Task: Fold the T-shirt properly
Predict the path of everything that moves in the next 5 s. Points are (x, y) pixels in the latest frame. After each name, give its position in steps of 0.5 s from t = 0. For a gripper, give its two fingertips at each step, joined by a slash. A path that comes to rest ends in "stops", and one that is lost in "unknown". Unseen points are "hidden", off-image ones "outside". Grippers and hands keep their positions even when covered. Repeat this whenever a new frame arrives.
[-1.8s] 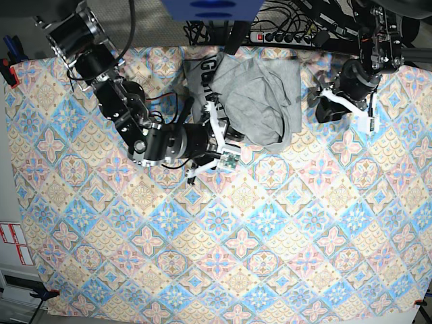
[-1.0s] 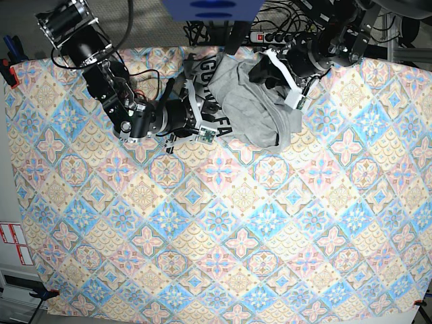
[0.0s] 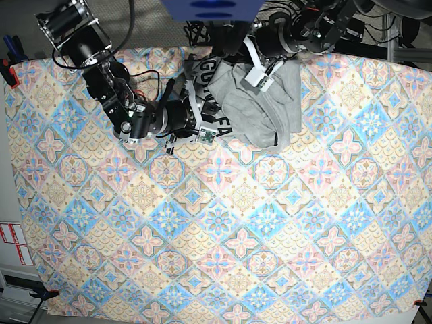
grey T-shirt with black lettering: (245, 100) (245, 100) (245, 100) (245, 100) (245, 100) (245, 100) (246, 100) (249, 98) (256, 95) stops
robot's left gripper: (224, 53)/(215, 47) (224, 62)/(215, 56) (242, 74)/(232, 71) (241, 72)/(231, 70) (235, 74)/(232, 74) (259, 73)/(258, 72) (281, 71)/(279, 71) (299, 61)/(297, 61) (313, 51)/(311, 51) (304, 45)/(302, 45) (306, 45)/(301, 45)
robot's right gripper: (206, 106)/(203, 113) (206, 107)/(203, 114) (206, 107)/(203, 115) (206, 107)/(203, 115) (206, 107)/(203, 114) (205, 109)/(202, 117) (196, 114)/(193, 122) (194, 112)/(191, 119) (203, 112)/(200, 119) (229, 122)/(226, 131) (255, 120)/(252, 128)

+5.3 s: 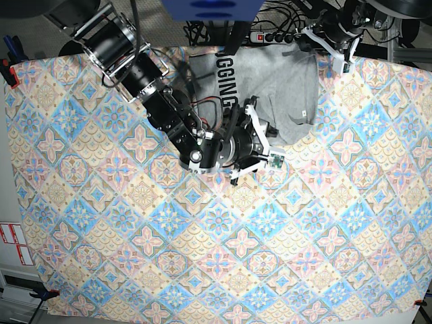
robot's left gripper: (308, 45)/(298, 44) (309, 45)/(297, 44) (303, 48)/(291, 47) (304, 46)/(292, 46) (308, 75)/(298, 75) (294, 102)/(284, 102) (295, 95)/(285, 95) (295, 101)/(285, 102) (309, 112)/(309, 112) (294, 89)/(293, 89) (291, 77)/(291, 77)
robot's right gripper: (265, 127)/(261, 140) (270, 119)/(266, 131) (283, 90)/(282, 102) (294, 96)/(293, 110) (271, 120)/(268, 133) (258, 123)/(254, 136) (251, 126)/(247, 138) (250, 127)/(245, 139) (246, 132)/(241, 144) (249, 128)/(245, 138) (241, 113)/(239, 117)

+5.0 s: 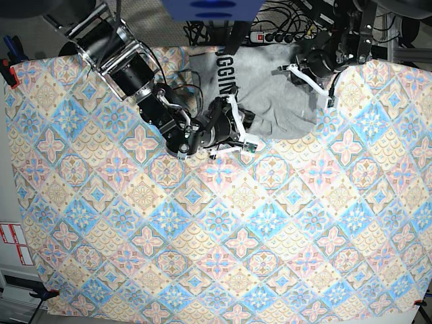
grey T-shirt with black lettering: (255, 92) (254, 92) (254, 93) (249, 106) (243, 123) (240, 124) (232, 124) (222, 141) (201, 148) (181, 155) (154, 162)
robot's left gripper: (291, 77)/(291, 77) (287, 86)/(287, 86) (272, 61)/(272, 61) (270, 93)/(270, 93) (266, 129)/(266, 129) (280, 88)/(280, 88) (269, 118)/(269, 118) (252, 154)/(252, 154) (306, 126)/(306, 126) (314, 95)/(314, 95) (316, 97)/(315, 97)
robot's right gripper: (241, 113)/(239, 117) (220, 146)/(217, 149) (216, 143)/(213, 146) (211, 138)/(208, 142) (202, 152)/(199, 156) (184, 145)/(181, 148) (184, 112)/(181, 115) (167, 107)/(164, 111) (236, 126)/(233, 130) (257, 110)/(255, 113) (182, 141)/(180, 142)

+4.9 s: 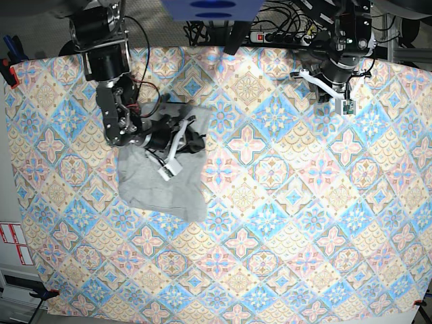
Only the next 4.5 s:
grey T-shirt with black lettering: (164, 161) (115, 166) (115, 166) (115, 166) (112, 166) stops
robot's left gripper: (316, 97)/(315, 97) (316, 97)/(315, 97) (316, 97)/(315, 97) (316, 96)/(316, 96) (316, 93)/(316, 93) (315, 83)/(314, 83) (303, 43)/(303, 43) (289, 9)/(289, 9) (272, 8)/(272, 8) outside
robot's right gripper: (198, 137)/(196, 138) (146, 144)/(144, 145) (151, 131)/(149, 132) (140, 118)/(137, 119) (129, 118)/(127, 119) (128, 113)/(126, 114) (110, 61)/(107, 62) outside outside outside

